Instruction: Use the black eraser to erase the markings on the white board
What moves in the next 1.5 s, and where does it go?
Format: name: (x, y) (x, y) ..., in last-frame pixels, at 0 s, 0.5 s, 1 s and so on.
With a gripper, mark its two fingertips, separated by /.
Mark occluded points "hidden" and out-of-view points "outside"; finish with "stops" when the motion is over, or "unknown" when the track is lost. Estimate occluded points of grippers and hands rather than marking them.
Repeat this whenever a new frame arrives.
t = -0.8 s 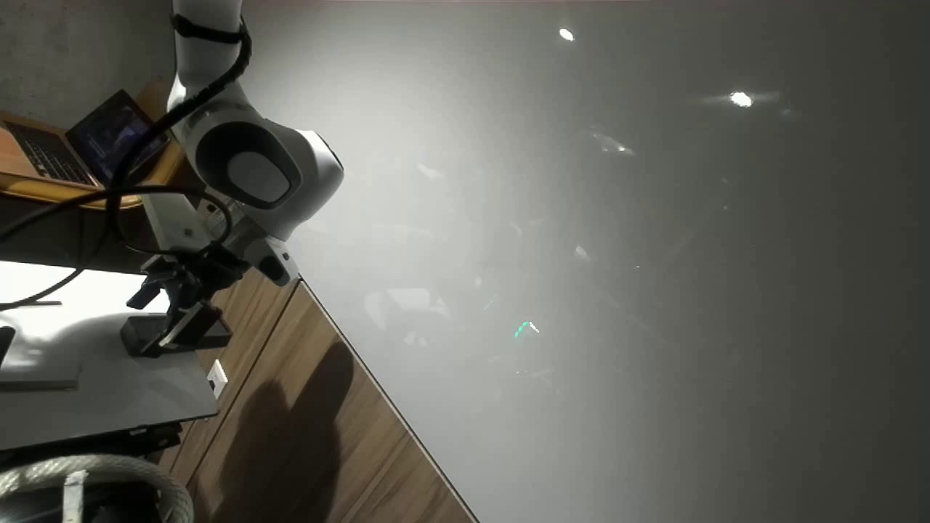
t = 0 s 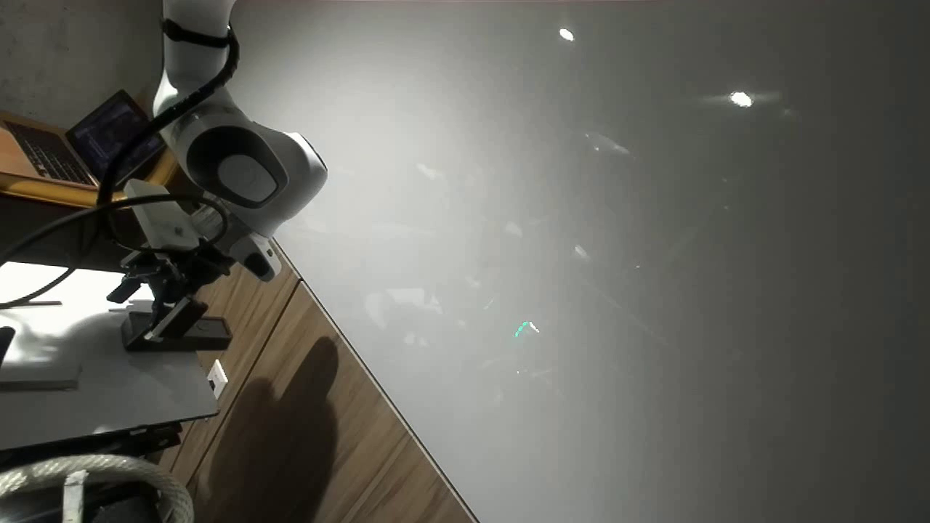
gripper: (133, 349)/(114, 305) (145, 352)/(126, 309) (194, 313)/(170, 273) (209, 263)/(185, 220)

